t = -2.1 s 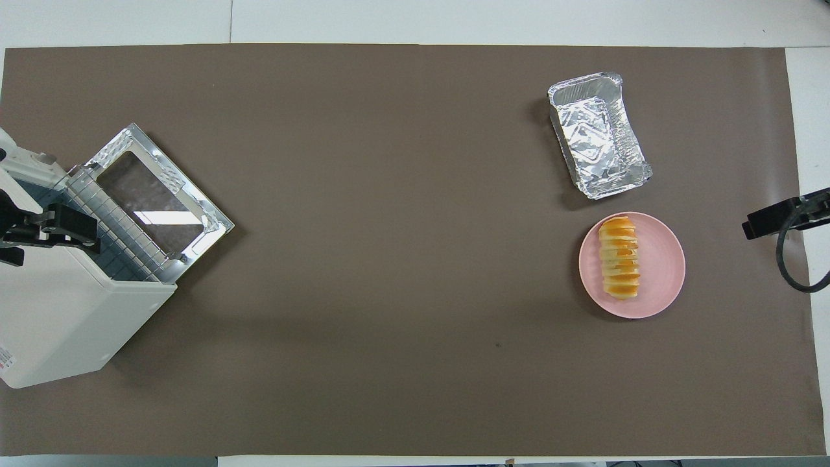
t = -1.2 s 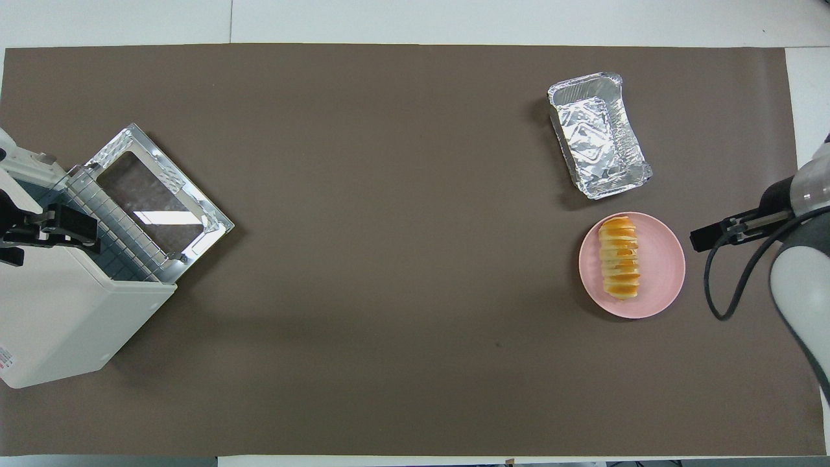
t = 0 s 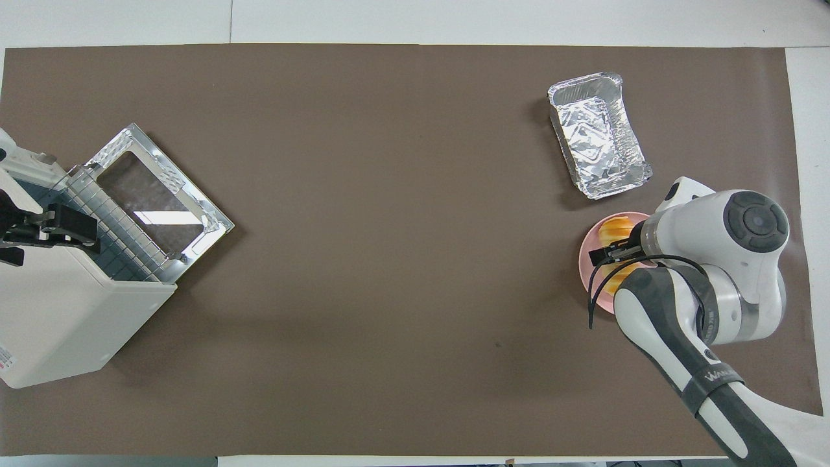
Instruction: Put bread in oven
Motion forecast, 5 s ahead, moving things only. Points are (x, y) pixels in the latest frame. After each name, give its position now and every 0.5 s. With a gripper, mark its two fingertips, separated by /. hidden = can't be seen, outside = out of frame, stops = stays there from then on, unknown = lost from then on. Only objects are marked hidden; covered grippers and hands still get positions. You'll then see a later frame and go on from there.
ridged golden bread loaf: (620, 257) (620, 257) (619, 256) (619, 254) (645, 182) (623, 147) (594, 130) (586, 134) (578, 137) stops
robot's right gripper: (641, 239)/(597, 252) (644, 246)/(602, 255) (621, 251)/(610, 252) (624, 245)/(619, 245) (649, 176)/(643, 177) (616, 133)/(611, 135) (594, 123)/(589, 124) (600, 125)/(581, 131) (656, 116)/(611, 130) (640, 120)/(603, 134) (621, 128)/(618, 130)

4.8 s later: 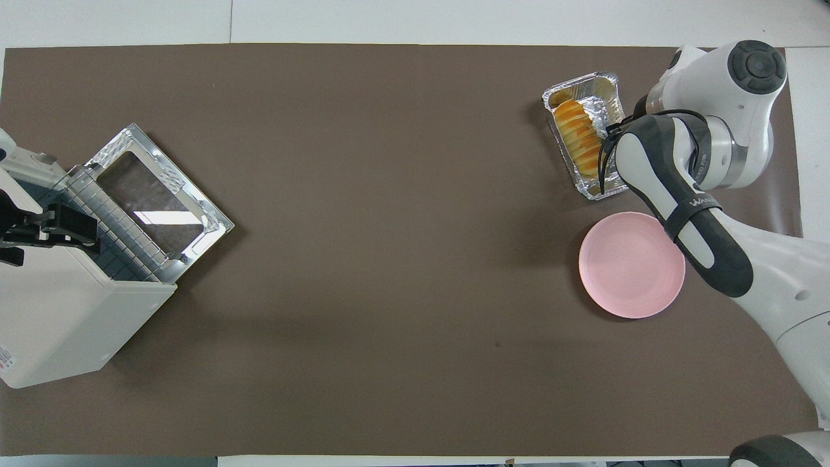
ridged golden bread loaf: (578, 137) (581, 140) (500, 157) (414, 181) (371, 203) (371, 211) stops
aluminium foil tray: (593, 135) (594, 137) (511, 154) (422, 179) (378, 204) (378, 215) stops
robot's left gripper: (91, 245)/(19, 257) (91, 245)/(19, 257) (91, 245)/(19, 257) (91, 245)/(19, 257) (91, 245)/(19, 257) (91, 244)/(18, 256) (118, 225)/(46, 233) (294, 195)/(235, 204) (401, 215)/(353, 223) (430, 225)/(386, 235) (410, 222)/(405, 223)
robot's right gripper: (628, 125)/(611, 132) (621, 130)/(620, 130) (596, 134)/(595, 135) (452, 177)/(451, 177) (408, 211)/(407, 211) (416, 214)/(406, 213) (469, 194)/(422, 181) (639, 140)/(586, 138) (764, 168)/(703, 182) (797, 209)/(732, 225) (811, 210)/(744, 226)

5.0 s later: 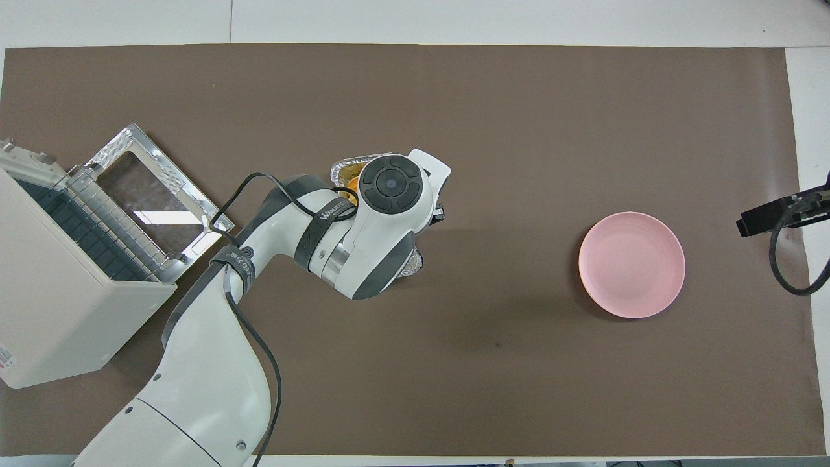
ridged golden bread loaf: (371, 215) (371, 215) (238, 187) (139, 181) (105, 207) (89, 225) (81, 234) stops
aluminium foil tray: (377, 218) (377, 218) (242, 188) (142, 181) (109, 208) (93, 222) (83, 226) stops
robot's left gripper: (410, 222)/(405, 223) (398, 222)/(397, 223) (259, 161)/(258, 161) (149, 151)/(149, 152) (137, 186)/(136, 186) (117, 210)/(116, 210) (111, 219)/(108, 220) (117, 181)/(74, 206) (99, 164)/(37, 187) (29, 204)/outside (67, 233)/outside
robot's right gripper: (811, 210)/(744, 226) (826, 219)/(757, 235) stops

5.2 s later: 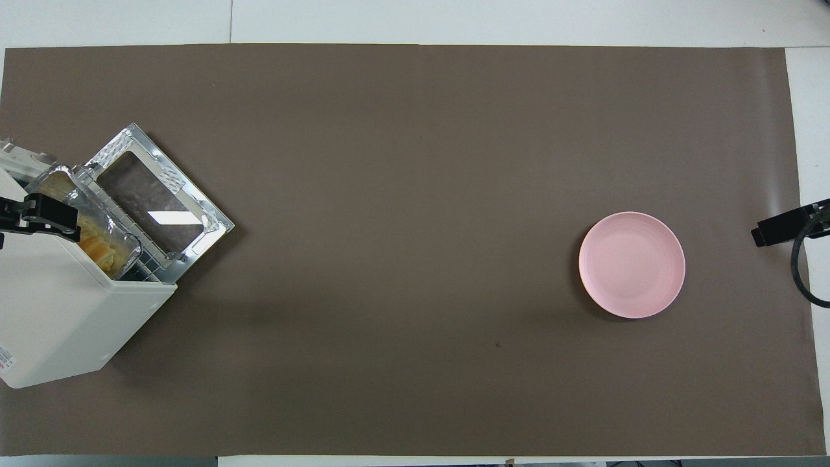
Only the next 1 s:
robot's left gripper: (72, 233)/outside (106, 230)/(35, 233) (94, 222)/(21, 225)

